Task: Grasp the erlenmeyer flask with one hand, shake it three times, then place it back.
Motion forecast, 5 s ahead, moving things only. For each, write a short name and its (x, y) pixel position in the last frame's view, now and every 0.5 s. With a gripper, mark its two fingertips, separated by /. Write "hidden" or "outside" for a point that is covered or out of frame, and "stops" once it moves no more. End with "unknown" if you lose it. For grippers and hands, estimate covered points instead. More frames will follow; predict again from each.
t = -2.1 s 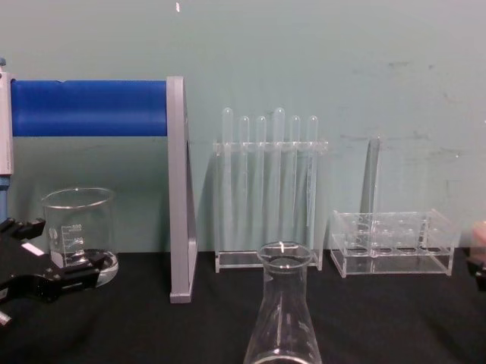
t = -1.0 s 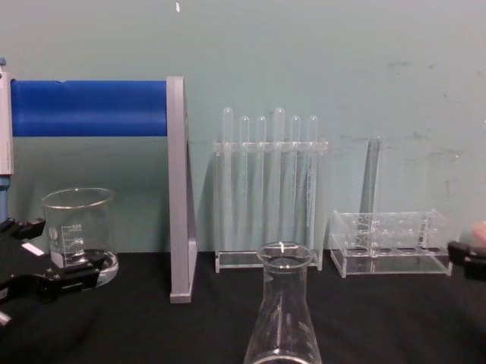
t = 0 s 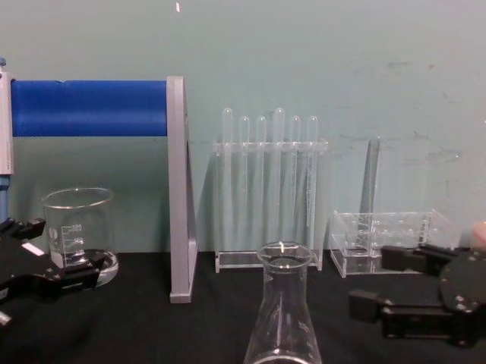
glass erlenmeyer flask: (283, 334) (283, 334) (283, 334) (283, 334) (283, 334) (283, 334) (283, 334) (282, 333) (286, 310) (340, 246) (399, 219)
robot's right gripper: (351, 299)/(383, 254) (298, 298)/(332, 258) (266, 290)/(303, 255) (253, 295)/(290, 259) (254, 296)/(291, 260) (255, 294)/(289, 260) (263, 284)/(281, 267) (264, 284)/(280, 267) (261, 260)/(280, 246) (317, 171)/(342, 164) (424, 154)/(454, 151)

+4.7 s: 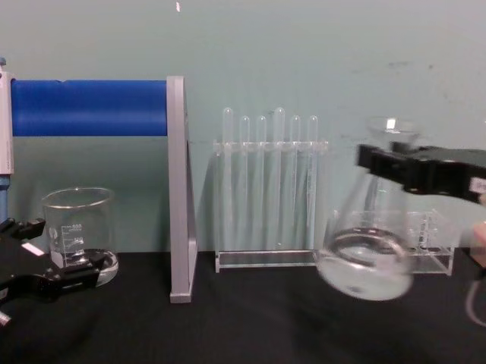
glass erlenmeyer flask: (374, 218) (416, 219) (343, 223) (262, 229) (347, 229) (465, 226) (397, 225) (255, 236) (305, 224) (481, 221) (484, 221)
robot's right gripper: (365, 153)/(393, 149) (437, 153)/(468, 151) (349, 156)/(380, 151) (209, 167)/(241, 159) (328, 155)/(360, 150) outside (417, 158)/(450, 155) (242, 170)/(272, 163) (285, 161)/(315, 154) (474, 156)/outside outside

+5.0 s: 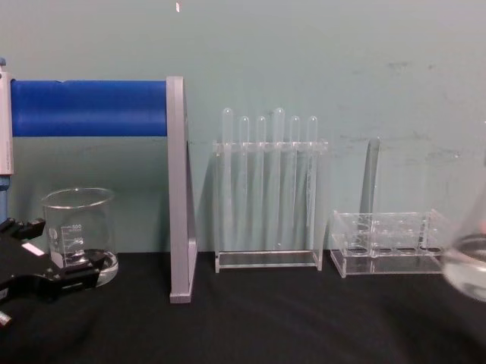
glass erlenmeyer flask: (484, 221) (320, 223) (319, 222) (391, 223) (465, 226) (359, 235) (293, 245) (284, 256) (275, 268) (279, 288) (283, 309)
robot's right gripper: outside (304, 160)/(334, 154) (254, 164)/(283, 158) (408, 158)/(440, 154) outside (347, 168)/(377, 163) (268, 178)/(298, 170) (263, 185)/(291, 176) (256, 202)/(283, 191) (261, 230)/(285, 215) (268, 264)/(289, 246)

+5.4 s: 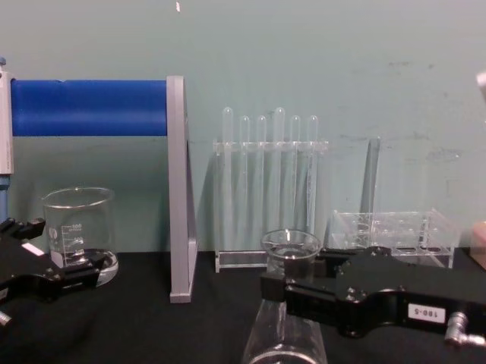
glass erlenmeyer flask: (286, 325) (285, 335) (286, 342) (287, 347) stops
robot's right gripper: (266, 277)/(284, 259) (260, 289)/(278, 269) (264, 300)/(282, 279) (264, 306)/(282, 285) (263, 309)/(281, 287) (264, 311)/(282, 289) (264, 312)/(282, 290) (264, 312)/(282, 291) (255, 327)/(289, 286) (254, 329)/(294, 280) (253, 328)/(294, 279)

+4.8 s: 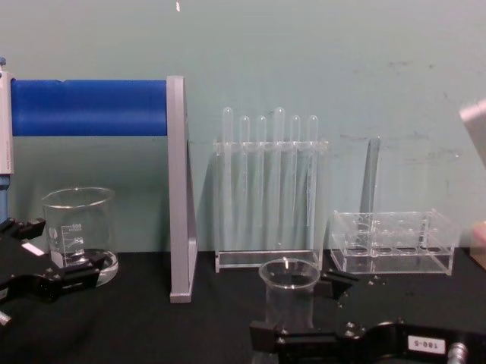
robot's right gripper: (253, 328)/(294, 280) (252, 332)/(292, 282) (284, 348)/(321, 295) (388, 324)/(433, 287) (408, 270)/(465, 246) (367, 284)/(422, 263) (355, 293)/(408, 273) stops

